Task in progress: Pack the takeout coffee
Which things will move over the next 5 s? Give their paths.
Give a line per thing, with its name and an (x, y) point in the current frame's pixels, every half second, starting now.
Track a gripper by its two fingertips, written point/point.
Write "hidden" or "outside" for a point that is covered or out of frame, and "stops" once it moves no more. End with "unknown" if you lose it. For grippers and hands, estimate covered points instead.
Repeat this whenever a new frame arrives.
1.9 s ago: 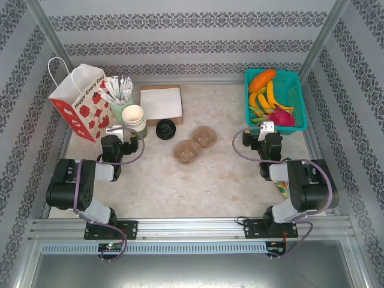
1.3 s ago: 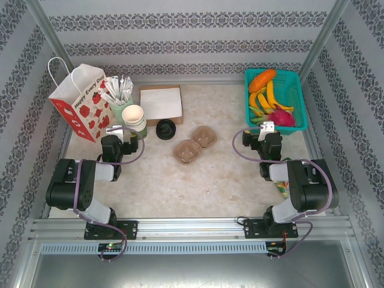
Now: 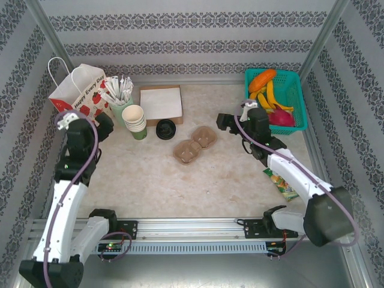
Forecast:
green paper cup: (134, 117) (134, 117) (134, 117) (137, 118) (137, 118) (134, 110) (132, 102) (142, 117) (160, 146) (173, 156) (186, 156)
brown pulp cup carrier: (195, 145) (195, 145) (195, 145) (195, 145) (195, 145) (195, 145) (195, 145) (195, 145) (196, 145) (201, 143) (210, 139)
robot's left gripper: (84, 133)/(103, 118) (108, 129)/(123, 121) (119, 122)/(129, 117) (125, 119)/(127, 118) (125, 118)/(126, 118) (122, 115)/(123, 115) (118, 102)/(119, 102) (128, 112)/(128, 112) (151, 147)/(152, 147) (162, 150)/(162, 150) (177, 150)/(177, 150)
robot's right gripper: (221, 116)/(240, 118) (192, 122)/(211, 123) (187, 123)/(206, 124) (189, 123)/(208, 123) (189, 122)/(209, 122) (189, 120)/(209, 120) (189, 120)/(209, 120) (187, 121)/(207, 121) (184, 125)/(203, 126) (188, 125)/(207, 127) (197, 123)/(216, 127)

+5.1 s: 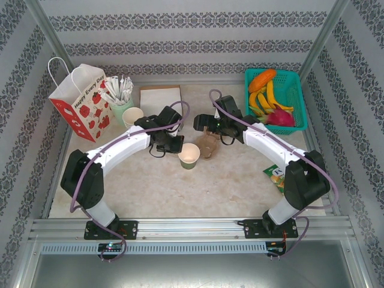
robot's left gripper: (179, 150)/(179, 150) (182, 149)/(186, 149) (176, 145)/(189, 147) (148, 140)/(170, 135) (127, 144)/(147, 132) (120, 151)/(139, 138) (121, 153)/(140, 139) (128, 154)/(147, 142) (139, 150)/(158, 140) (153, 137)/(166, 131) (160, 127)/(171, 124)
robot's right gripper: (197, 124)/(216, 127) (199, 123)/(218, 126) (197, 124)/(216, 124) (183, 128)/(196, 125) (176, 127)/(185, 126) (171, 126)/(178, 125) (174, 126)/(177, 126) (175, 126)/(177, 126) (175, 123)/(177, 122) (179, 122)/(181, 122) (179, 122)/(181, 121)

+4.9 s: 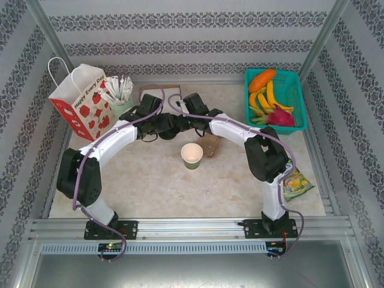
black cup lid: (172, 124) (172, 124) (173, 122) (174, 113) (175, 109) (176, 106) (177, 107) (179, 108) (181, 103) (181, 103) (176, 112)
robot's left gripper: (160, 127)/(170, 123) (162, 129)/(169, 127) (165, 128)/(167, 128) (169, 115)/(170, 115) (168, 109)/(169, 109) (170, 105)/(170, 105) (172, 107)/(172, 107) (170, 108)/(174, 109) (141, 113)/(159, 115) (124, 104)/(143, 102) (132, 110)/(151, 111)
robot's right gripper: (179, 122)/(181, 121) (180, 122)/(181, 121) (177, 123)/(188, 120) (185, 116)/(198, 114) (174, 119)/(185, 111) (177, 112)/(184, 107) (178, 110)/(182, 108) (179, 110)/(182, 108) (192, 101)/(195, 97) (184, 104)/(184, 99) (180, 112)/(178, 110)

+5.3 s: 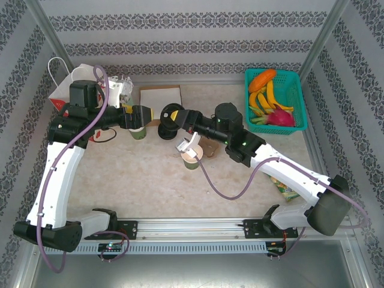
black cup lid: (173, 116) (170, 120) (167, 122) (169, 122) (170, 123) (163, 119) (155, 118) (168, 136) (185, 147) (190, 149) (190, 150)
robot's left gripper: (137, 110)/(153, 114) (151, 114)/(160, 116) (154, 119)/(161, 121) (156, 120)/(161, 122) (161, 122)/(162, 122) (156, 117)/(156, 117) (144, 116)/(145, 117) (158, 136)/(158, 136) (178, 147)/(179, 147) (181, 148)/(181, 148) (182, 149)/(182, 149)
robot's right gripper: (174, 118)/(172, 116) (170, 123)/(167, 121) (168, 125)/(165, 123) (168, 123)/(165, 122) (168, 124)/(165, 122) (174, 126)/(160, 117) (180, 126)/(191, 102) (204, 124)/(224, 125) (210, 139)/(227, 145) (209, 141)/(224, 149) (203, 142)/(216, 150)

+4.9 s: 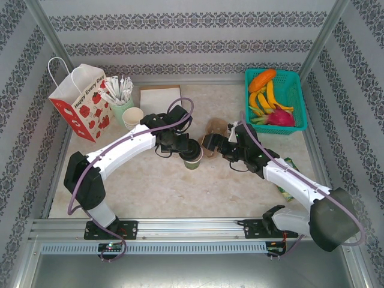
robot's left gripper: (181, 149)/(182, 149) (183, 150)/(183, 150) (184, 151)/(185, 151) (187, 151)/(187, 151) stops
robot's right gripper: (203, 142)/(217, 150) (200, 144)/(213, 152) (195, 146)/(208, 154) (193, 146)/(205, 154) (207, 147)/(218, 155) (206, 153)/(213, 157) (206, 152)/(210, 155) (205, 152)/(208, 154) (206, 152)/(209, 154) (206, 152)/(209, 155) (206, 142)/(213, 147)

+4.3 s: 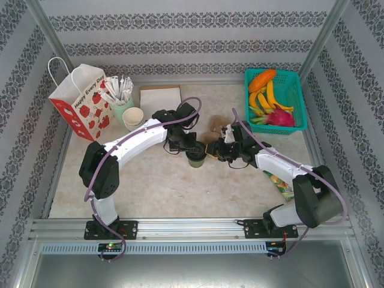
robot's right gripper: (206, 153)/(208, 155) (207, 150)/(213, 155) (203, 142)/(209, 147) (200, 147)/(206, 151) (200, 148)/(204, 151) (200, 147)/(205, 150) (205, 150)/(217, 155) (200, 159)/(212, 161) (199, 162)/(212, 163) stops

